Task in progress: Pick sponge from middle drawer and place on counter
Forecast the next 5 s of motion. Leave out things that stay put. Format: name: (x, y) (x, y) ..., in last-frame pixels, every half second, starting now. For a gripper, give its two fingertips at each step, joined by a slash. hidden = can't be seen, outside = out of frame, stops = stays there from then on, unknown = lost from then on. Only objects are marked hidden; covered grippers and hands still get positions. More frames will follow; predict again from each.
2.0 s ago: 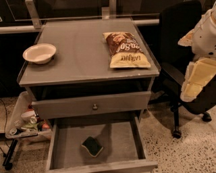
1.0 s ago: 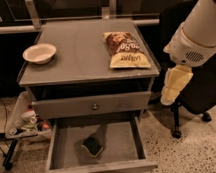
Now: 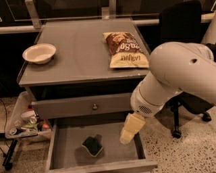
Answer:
robot gripper with yellow fingers: (124, 142)/(133, 96) (119, 148)/(128, 105) (111, 153)/(122, 113) (102, 158)/(115, 122) (92, 164)/(107, 130) (83, 164)/(98, 134) (78, 161)/(93, 134) (79, 161)/(94, 135) (82, 159)/(97, 134) (85, 157)/(99, 132) (85, 156)/(100, 132)

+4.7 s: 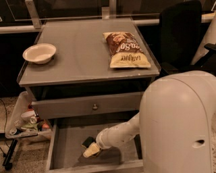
robot gripper with yellow fingers: (85, 156)/(99, 132) (84, 157)/(100, 132) (82, 158)/(99, 132) (79, 159)/(97, 132) (79, 159)/(97, 132) (81, 158)/(99, 132) (83, 159)/(99, 133) (84, 158)/(99, 135) (86, 153)/(96, 139) stops

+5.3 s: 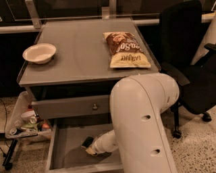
green and yellow sponge: (91, 146) (89, 146) (88, 144) (89, 140) (89, 137) (86, 133) (80, 128) (78, 126) (71, 121) (67, 113) (71, 100)
robot gripper with yellow fingers: (87, 151)/(96, 140) (84, 150)/(93, 138) (83, 148)/(92, 135) (84, 144)/(93, 131) (83, 141)/(92, 127) (80, 138)/(89, 123) (75, 134)/(83, 117) (72, 132)/(81, 115) (65, 128)/(74, 110) (61, 121)/(70, 101) (64, 107)/(74, 88)

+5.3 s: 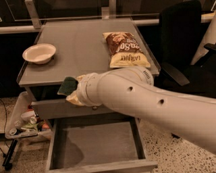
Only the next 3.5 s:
green and yellow sponge: (73, 91) (80, 78) (83, 68) (81, 62) (77, 59) (74, 59) (73, 60) (73, 62)
robot gripper with yellow fingers: (67, 99)/(77, 78) (73, 85)/(83, 66) (76, 74)/(86, 56) (74, 68)/(84, 53) (71, 65)/(80, 52) (68, 65)/(78, 52) (67, 67)/(78, 51) (67, 69)/(79, 49)

